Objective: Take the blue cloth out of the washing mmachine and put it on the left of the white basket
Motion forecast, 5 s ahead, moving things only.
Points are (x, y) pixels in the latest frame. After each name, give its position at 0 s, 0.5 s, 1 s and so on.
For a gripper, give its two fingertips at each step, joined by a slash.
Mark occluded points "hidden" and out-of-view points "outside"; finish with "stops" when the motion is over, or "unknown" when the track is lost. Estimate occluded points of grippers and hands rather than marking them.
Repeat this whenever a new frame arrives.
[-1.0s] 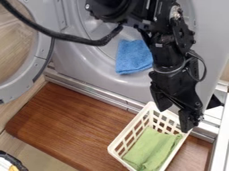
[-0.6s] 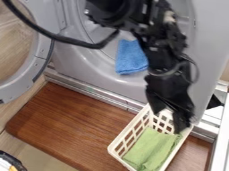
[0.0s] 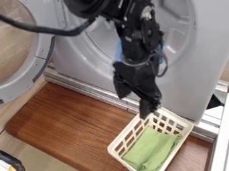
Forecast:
blue cloth: (138, 54) (138, 54) (138, 54) (138, 54) (138, 55) (137, 59) (127, 79) (96, 102) (75, 113) (81, 115) (91, 116)
black robot gripper: (122, 98)/(143, 119) (116, 77)/(136, 93) (122, 64)/(139, 75) (126, 65)/(137, 72) (131, 67)/(135, 69) (131, 69)/(135, 72) (119, 83)/(123, 86) (85, 105)/(89, 108) (65, 115)/(69, 118) (74, 117)/(78, 120) (96, 117)/(100, 120)

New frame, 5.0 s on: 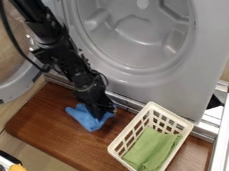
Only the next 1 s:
blue cloth: (91, 116) (99, 120) (99, 123)
black robot gripper: (96, 117)/(100, 120) (106, 123)/(113, 125) (103, 117)/(121, 122)

